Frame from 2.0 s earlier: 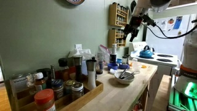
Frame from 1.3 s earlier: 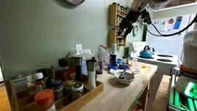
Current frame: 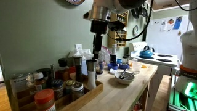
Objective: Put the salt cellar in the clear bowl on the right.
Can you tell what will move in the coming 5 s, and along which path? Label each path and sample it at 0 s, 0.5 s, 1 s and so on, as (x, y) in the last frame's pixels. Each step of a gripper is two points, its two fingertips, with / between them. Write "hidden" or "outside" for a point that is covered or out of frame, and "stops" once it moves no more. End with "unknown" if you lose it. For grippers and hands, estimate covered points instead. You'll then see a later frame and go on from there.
white salt grinder with steel top: (91, 75) (91, 75) (91, 75) (91, 75) (91, 75) (89, 70) (89, 58) (95, 52) (106, 52) (118, 52) (129, 55)
gripper: (94, 54)/(95, 58) (89, 58)/(89, 63) (89, 60)/(90, 64) (89, 61)/(90, 67) (90, 63)/(91, 68) (89, 63)/(90, 66) (85, 44)/(85, 45) (90, 43)/(90, 44) (101, 40)/(100, 41) (117, 41)/(115, 42) (130, 48)/(127, 49)

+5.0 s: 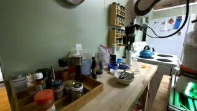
white salt grinder with steel top: (129, 55) (129, 56) (132, 51) (134, 51) (137, 51) (136, 52) (138, 53) (140, 54) (139, 55) (139, 56) (137, 58)
gripper: (130, 48)/(127, 49) (130, 49)/(126, 50) (133, 45)/(129, 46) (140, 45)/(135, 45) (141, 46)/(137, 46) (139, 45)/(134, 46) (141, 48)/(137, 49) (142, 48)/(137, 49) (141, 48)/(136, 49) (141, 50)/(136, 51) (140, 51)/(135, 51)

